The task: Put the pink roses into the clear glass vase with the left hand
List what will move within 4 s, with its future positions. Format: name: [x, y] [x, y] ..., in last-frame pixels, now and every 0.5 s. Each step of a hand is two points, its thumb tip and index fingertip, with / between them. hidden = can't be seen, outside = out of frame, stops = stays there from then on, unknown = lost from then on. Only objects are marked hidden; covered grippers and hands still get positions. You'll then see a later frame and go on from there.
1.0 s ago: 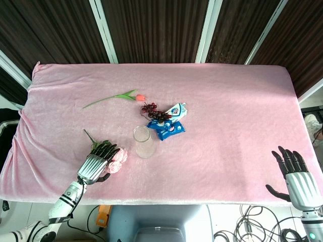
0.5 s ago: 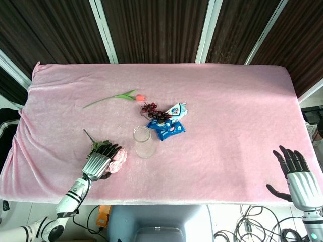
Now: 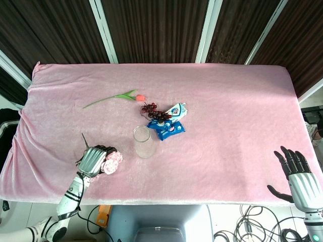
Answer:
pink rose bouquet: [101, 160] [91, 157] [99, 129] [123, 118] [124, 118] [129, 123] [138, 124] [142, 126] [145, 126]
left robot hand: [107, 168]/[117, 151] [106, 153]/[103, 139] [115, 116]/[107, 111] [139, 103]/[129, 98] [137, 102]/[128, 99] [140, 109]/[132, 104] [147, 115]/[144, 99] [151, 126]/[145, 98] [133, 139]/[128, 100]
right robot hand: [268, 186]/[275, 151] [267, 188]/[274, 154] [268, 188]/[274, 154] [271, 188]/[278, 153] [275, 186]/[284, 151] [275, 187]/[285, 151] [279, 187]/[291, 152] [278, 187]/[289, 152] [276, 188]/[287, 153]

